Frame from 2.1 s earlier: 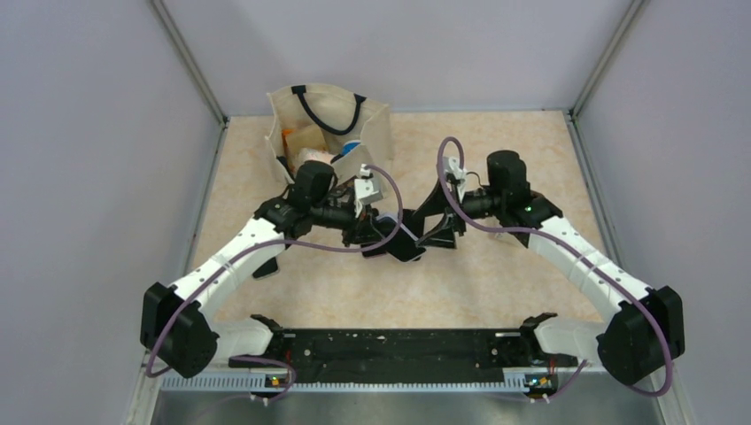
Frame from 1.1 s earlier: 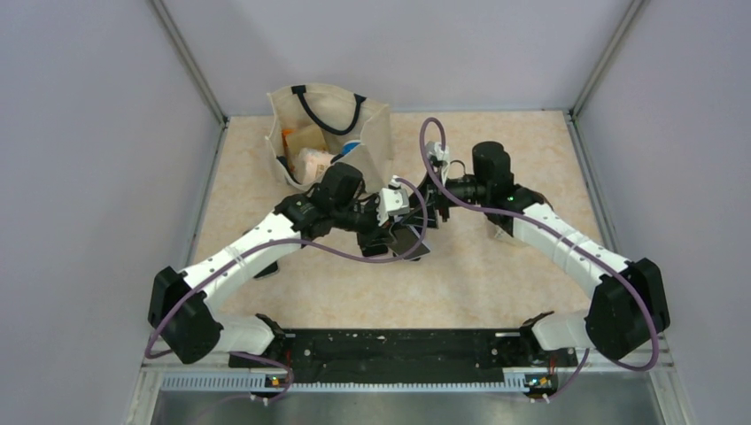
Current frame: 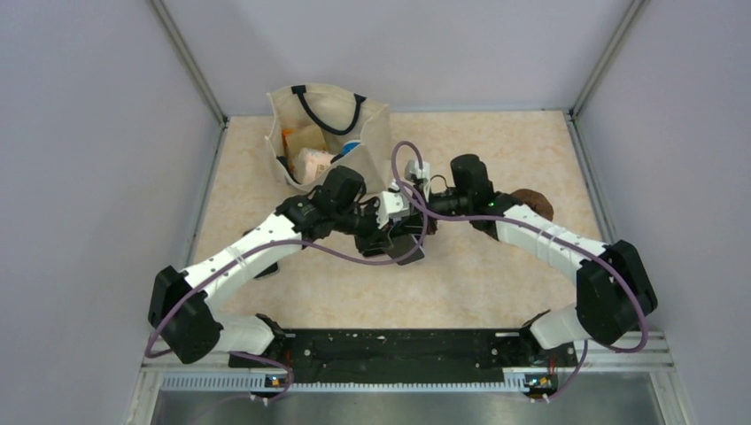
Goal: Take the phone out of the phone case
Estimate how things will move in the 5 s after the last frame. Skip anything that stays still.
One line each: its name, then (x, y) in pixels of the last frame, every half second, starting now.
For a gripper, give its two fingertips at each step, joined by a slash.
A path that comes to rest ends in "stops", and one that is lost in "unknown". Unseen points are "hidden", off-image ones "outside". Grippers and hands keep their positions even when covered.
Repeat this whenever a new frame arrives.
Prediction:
black phone: (401, 243) (396, 247) (387, 250) (385, 249) (382, 248) (380, 240) (398, 240) (412, 237) (429, 229) (451, 222) (467, 224)
light blue phone case: (404, 239) (427, 231) (446, 228) stops
robot's left gripper: (393, 242)/(393, 244) (388, 246)/(388, 247) (381, 250)/(381, 251) (379, 248)/(379, 250) (375, 248)/(375, 250) (370, 236)/(370, 238) (384, 239)/(385, 240) (393, 238)/(393, 239) (388, 212)/(394, 229) (381, 197)/(391, 216) (381, 198)/(390, 217)
robot's right gripper: (392, 230)/(392, 228) (423, 214)/(424, 213) (450, 210)/(451, 209) (446, 213)/(459, 213) (446, 210)/(465, 207) (427, 224)/(435, 199) (416, 255)/(414, 228) (404, 245)/(403, 244) (423, 233)/(423, 232) (453, 223)/(453, 222) (470, 225)/(471, 225)

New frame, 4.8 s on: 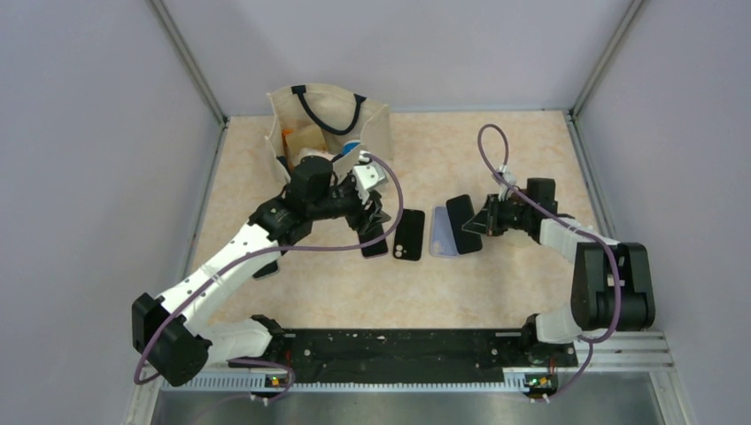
black phone: (464, 224) (474, 223) (476, 224) (479, 224) (477, 227) stops
robot's left gripper: (381, 197)/(390, 217) (381, 198)/(390, 217) (382, 199)/(391, 218) (382, 200)/(392, 219) (383, 200)/(392, 219) (379, 196)/(389, 215) (352, 190)/(366, 210) (288, 199)/(309, 217) (247, 232)/(277, 239) (243, 240)/(274, 237) (242, 247)/(272, 242)
robot's right gripper: (464, 226)/(465, 226) (475, 226)/(476, 226) (478, 225)/(479, 225) (478, 225)/(483, 225) (475, 229)/(485, 228) (477, 228)/(488, 227) (472, 218)/(490, 214) (470, 193)/(496, 177) (468, 194)/(496, 175) (466, 198)/(493, 179) (465, 199)/(492, 180)

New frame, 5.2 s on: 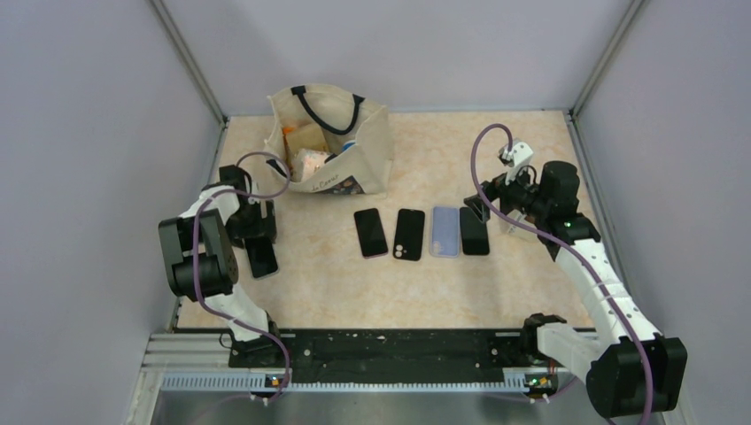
black phone in clear case: (262, 255) (262, 255) (275, 253) (308, 259) (341, 261) (350, 263) (351, 263) (352, 262) (353, 260) (367, 245) (382, 224)
robot's left gripper: (243, 248)/(273, 242) (246, 247)/(273, 242) (265, 236)/(290, 243) (302, 237)/(321, 255) (342, 239)/(356, 261) (355, 240)/(368, 263) (355, 240)/(369, 263) (355, 239)/(369, 262) (355, 235)/(369, 256) (357, 234)/(366, 253) (342, 213)/(354, 236)
robot's right gripper: (465, 199)/(492, 180) (464, 201)/(490, 182) (462, 204)/(488, 187) (457, 209)/(480, 192) (429, 226)/(442, 210) (395, 230)/(403, 221) (376, 235)/(382, 228) (365, 246)/(371, 241) (368, 247)/(368, 247) (376, 241)/(377, 239) (398, 219)/(399, 218)

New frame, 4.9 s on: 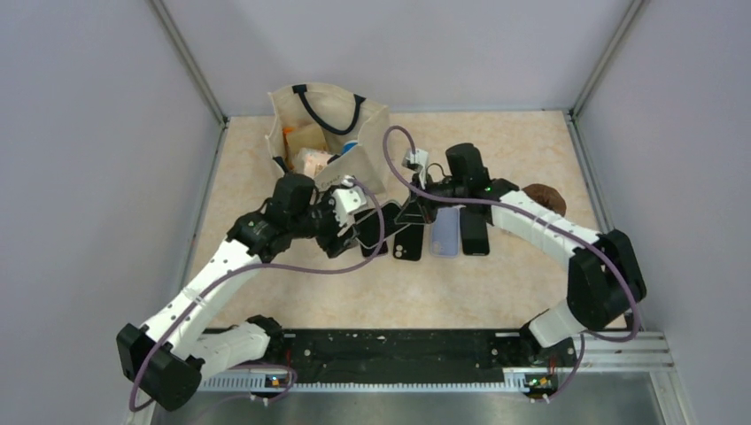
black phone in clear case: (380, 223) (391, 229) (388, 228) (390, 228) (396, 234) (394, 235) (392, 234) (391, 232) (394, 238) stops
robot's left gripper: (346, 219)/(357, 242) (361, 217)/(367, 240) (376, 229)/(378, 245) (381, 238)/(381, 241) (381, 247)/(381, 249) (378, 248)/(378, 251) (376, 248)/(376, 251) (371, 245)/(371, 248) (365, 242)/(366, 246) stops
robot's right gripper: (395, 219)/(395, 217) (408, 223)/(408, 220) (405, 222)/(405, 219) (404, 219)/(404, 217) (399, 222)/(398, 205) (398, 223)/(397, 214) (397, 225)/(397, 224) (399, 232)/(398, 230) stops

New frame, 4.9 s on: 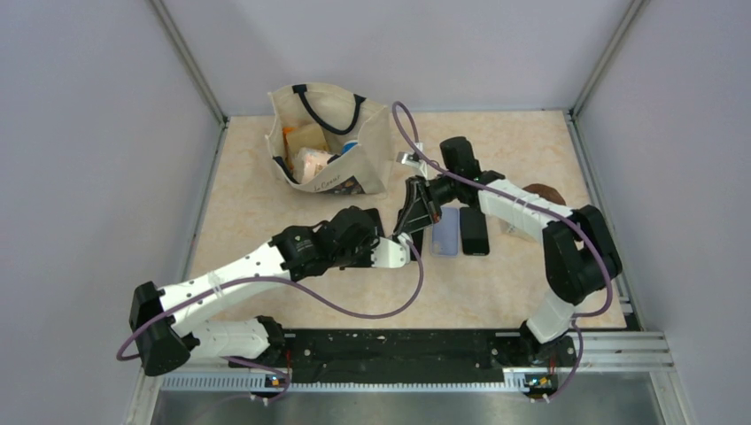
black phone in clear case: (394, 241) (393, 241) (392, 241) (391, 241) (393, 229) (395, 217) (399, 215) (400, 214) (398, 211) stops
robot's left gripper: (364, 246)/(364, 250) (362, 250)/(362, 254) (368, 253)/(368, 257) (372, 248)/(373, 251) (377, 237)/(378, 240) (379, 222)/(380, 225) (384, 223)/(385, 226) (385, 222)/(385, 225) (383, 220)/(384, 223) stops
robot's right gripper: (394, 233)/(394, 233) (394, 233)/(393, 233) (397, 231)/(397, 229) (410, 228)/(409, 223) (416, 215)/(415, 201) (430, 205)/(432, 186) (432, 212)/(431, 197) (432, 217)/(429, 203) (429, 214)/(429, 200) (422, 224)/(422, 212) (418, 225)/(418, 212)

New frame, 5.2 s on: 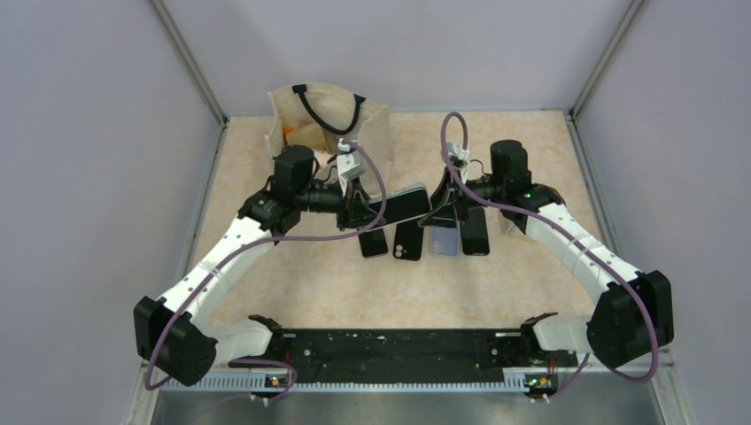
black phone in clear case: (401, 207) (403, 212) (403, 221) (401, 227) (401, 232) (400, 239) (399, 245) (398, 235) (396, 229) stops
robot's left gripper: (385, 215)/(386, 218) (386, 219)/(387, 222) (388, 231)/(387, 234) (385, 235)/(384, 239) (385, 240)/(382, 245) (384, 248)/(382, 253) (385, 254)/(383, 259) (382, 240)/(381, 245) stops
robot's right gripper: (418, 222)/(417, 213) (418, 225)/(417, 223) (420, 237)/(419, 234) (419, 244)/(418, 242) (419, 250)/(417, 247) (421, 255)/(420, 252) (422, 252)/(420, 249) (418, 231)/(418, 218) (430, 225)/(433, 205) (436, 241)/(434, 223) (431, 245)/(428, 230)

